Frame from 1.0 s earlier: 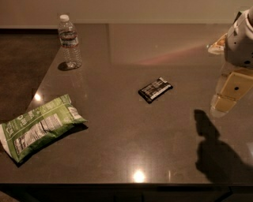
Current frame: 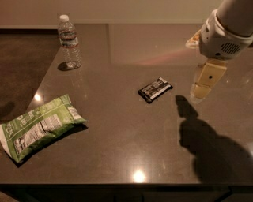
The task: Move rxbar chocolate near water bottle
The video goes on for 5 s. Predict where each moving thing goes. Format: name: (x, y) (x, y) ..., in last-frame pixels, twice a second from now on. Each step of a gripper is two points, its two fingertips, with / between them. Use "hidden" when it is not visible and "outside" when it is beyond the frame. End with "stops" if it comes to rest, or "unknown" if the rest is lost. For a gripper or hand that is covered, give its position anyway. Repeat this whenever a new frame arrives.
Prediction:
robot gripper: (187, 45)/(195, 102) (174, 45)/(188, 94) (165, 48)/(186, 90) (166, 55)/(192, 94) (165, 58)/(196, 96) (160, 59)/(193, 97) (156, 62)/(190, 98) (152, 66)/(188, 101) (147, 70)/(184, 102) (151, 78)/(169, 96) (151, 78)/(161, 89)

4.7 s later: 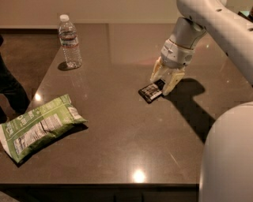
black chocolate rxbar: (155, 91) (153, 87) (150, 83) (140, 75) (128, 71) (119, 69) (111, 67) (110, 65) (108, 63) (105, 62) (101, 64)
robot gripper: (152, 81)/(164, 94) (150, 77)/(159, 86) (148, 73)/(153, 78) (139, 65)/(142, 70) (127, 62)/(130, 66) (119, 61)/(122, 65) (111, 60)/(113, 64) (111, 59)/(112, 62) (109, 57)/(110, 60) (106, 57)/(107, 60) (102, 59)/(103, 62)

